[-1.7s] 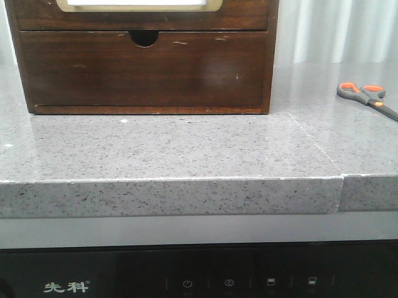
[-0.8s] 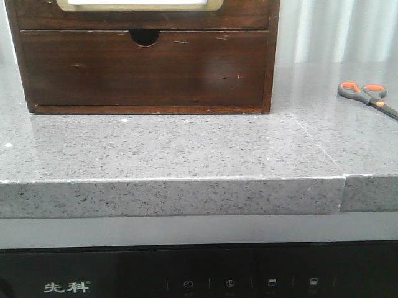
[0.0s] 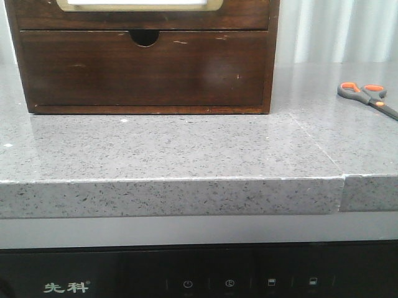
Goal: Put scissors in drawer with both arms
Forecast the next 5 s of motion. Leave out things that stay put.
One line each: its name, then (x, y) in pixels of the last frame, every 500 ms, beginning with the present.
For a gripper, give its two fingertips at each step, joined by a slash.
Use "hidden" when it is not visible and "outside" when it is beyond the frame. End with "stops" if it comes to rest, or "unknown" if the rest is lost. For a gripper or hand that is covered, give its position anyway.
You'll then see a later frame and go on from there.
left gripper: outside outside outside outside outside (77, 44)/(75, 0) (89, 24)/(87, 0) (91, 11)/(89, 0) (68, 10)/(67, 0) outside outside

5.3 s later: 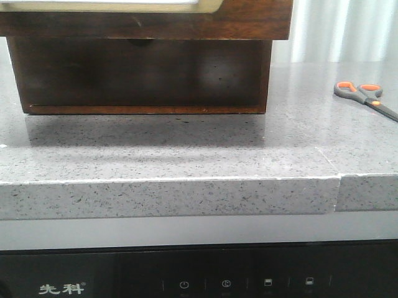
grey and orange scissors: (372, 100) (372, 100) (372, 100) (372, 100) (372, 100) (372, 97) (372, 82) (379, 26) hidden hidden hidden
right gripper: outside outside outside (382, 84)/(397, 84) (364, 105)/(397, 104) (370, 108)/(396, 105) (378, 92)/(395, 93) (392, 37)/(397, 39) outside outside outside

